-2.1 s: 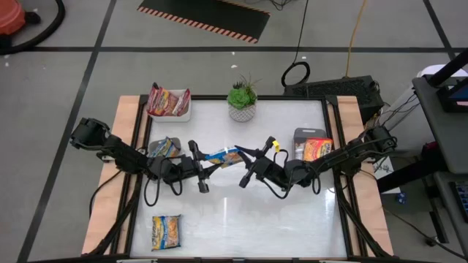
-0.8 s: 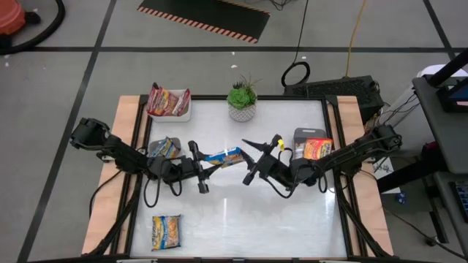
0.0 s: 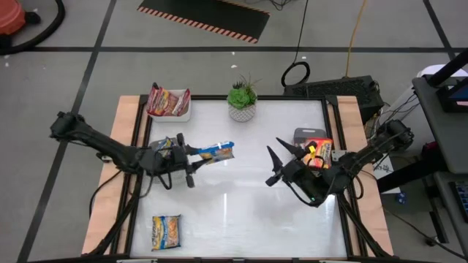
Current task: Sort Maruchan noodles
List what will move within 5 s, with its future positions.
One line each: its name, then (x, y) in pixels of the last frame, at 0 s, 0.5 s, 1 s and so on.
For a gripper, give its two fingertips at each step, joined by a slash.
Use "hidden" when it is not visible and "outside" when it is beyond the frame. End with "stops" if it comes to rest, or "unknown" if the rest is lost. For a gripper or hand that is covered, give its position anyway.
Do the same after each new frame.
blue Maruchan noodle packet: (216, 153) (196, 147) (181, 155) (167, 157) hidden hidden hidden (160, 155) stops
robot's left gripper: (211, 151)/(213, 158) (189, 145)/(191, 151) (172, 152)/(174, 158) (155, 158)/(158, 164) (158, 156)/(160, 162) (158, 151)/(161, 157) (163, 151)/(165, 157) (157, 154)/(159, 160) (157, 149)/(161, 158) (162, 146)/(166, 156) (156, 169)/(160, 180)
robot's right gripper: (268, 145)/(276, 137) (268, 146)/(276, 138) (269, 151)/(277, 144) (270, 152)/(278, 144) (268, 154)/(275, 146) stops

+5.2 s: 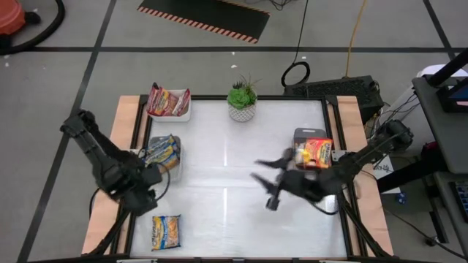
blue Maruchan noodle packet: (166, 232) (166, 232) (166, 232) (166, 232) (165, 233) (168, 228) (173, 217) (178, 207) (188, 197) (205, 192) (227, 187)
robot's left gripper: (151, 178)/(155, 189) (167, 188)/(168, 200) (164, 191)/(165, 204) (165, 190)/(166, 202) (167, 187)/(169, 200) (168, 188)/(170, 200) (168, 186)/(170, 198) (169, 182)/(172, 195) (170, 179)/(173, 192) (168, 182)/(171, 195) (179, 194)/(181, 209)
robot's right gripper: (254, 168)/(259, 158) (203, 205)/(203, 195) (183, 220)/(182, 211) (186, 220)/(184, 211) (183, 218)/(181, 208) (181, 219)/(180, 217) (178, 213)/(178, 213) (184, 202)/(184, 202) (192, 192)/(192, 192) (207, 191)/(207, 191) (242, 178)/(242, 178)

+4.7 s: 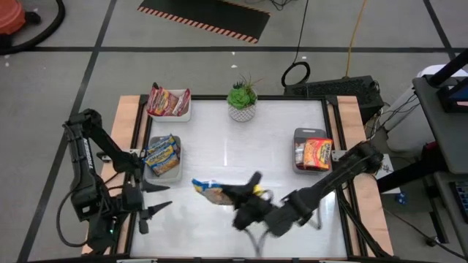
blue Maruchan noodle packet: (214, 192) (235, 184) (245, 191) (248, 194) (246, 192) (245, 196) (245, 193) (245, 189) stops
robot's left gripper: (170, 187)/(173, 201) (193, 200)/(194, 215) (228, 199)/(232, 212) (243, 191)/(245, 203) (245, 187)/(244, 201) (244, 194)/(242, 208) (245, 190)/(241, 215) (249, 182)/(248, 208) (248, 185)/(249, 199) (249, 189)/(249, 197) (249, 189)/(249, 197)
robot's right gripper: (219, 187)/(219, 187) (246, 175)/(246, 175) (255, 182)/(255, 182) (263, 187)/(263, 187) (260, 184)/(260, 184) (255, 182)/(255, 182) (255, 182)/(255, 182) (256, 180)/(256, 180) (256, 176)/(256, 176) stops

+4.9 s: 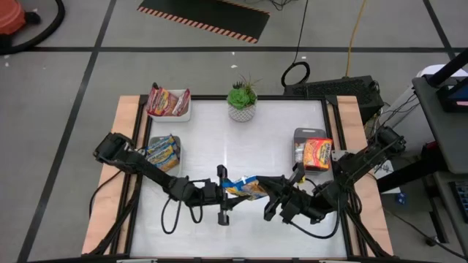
blue Maruchan noodle packet: (246, 188) (238, 186) (192, 152) (178, 156) (170, 159) hidden hidden (162, 161) stops
robot's left gripper: (249, 189)/(250, 198) (237, 183)/(238, 192) (193, 154)/(194, 162) (171, 155)/(172, 162) (155, 158)/(156, 165) (151, 163)/(153, 169) (152, 165)/(154, 171) (154, 163)/(157, 170) (152, 152)/(156, 165) (153, 139)/(160, 151) (178, 147)/(180, 158)
robot's right gripper: (256, 176)/(257, 176) (261, 173)/(266, 165) (263, 171)/(269, 163) (257, 161)/(263, 154) (248, 163)/(254, 155) (245, 169)/(250, 160) (245, 169)/(250, 161) (246, 172)/(251, 163) (246, 173)/(251, 165) (245, 176)/(250, 167) (248, 186)/(250, 180)

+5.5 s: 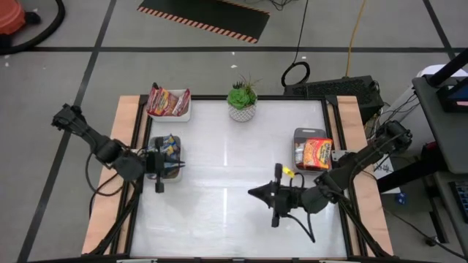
robot's left gripper: (186, 162)/(186, 165) (182, 163)/(182, 165) (180, 168)/(180, 171) (175, 167)/(175, 170) (176, 172)/(175, 175) (179, 176)/(178, 179) (179, 177)/(178, 180) (179, 177)/(178, 179) stops
robot's right gripper: (249, 191)/(249, 190) (242, 190)/(242, 190) (254, 175)/(254, 175) (266, 168)/(266, 168) (273, 163)/(273, 163) (275, 159)/(275, 159) (275, 162)/(275, 162) (279, 158)/(279, 158) (282, 156)/(282, 156) (285, 159)/(285, 159) (288, 160)/(288, 160)

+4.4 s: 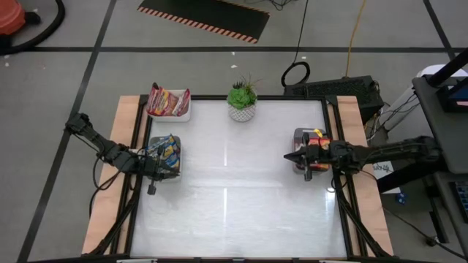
robot's left gripper: (181, 173)/(180, 176) (181, 173)/(180, 176) (181, 173)/(180, 175) (181, 172)/(180, 175) (180, 171)/(180, 173) (178, 170)/(178, 172) (179, 171)/(178, 173) (181, 167)/(181, 170) (184, 149)/(184, 152) (185, 147)/(186, 149) (184, 152)/(184, 152)
robot's right gripper: (285, 157)/(285, 157) (287, 161)/(287, 161) (293, 154)/(293, 154) (293, 151)/(293, 151) (293, 158)/(293, 158) stops

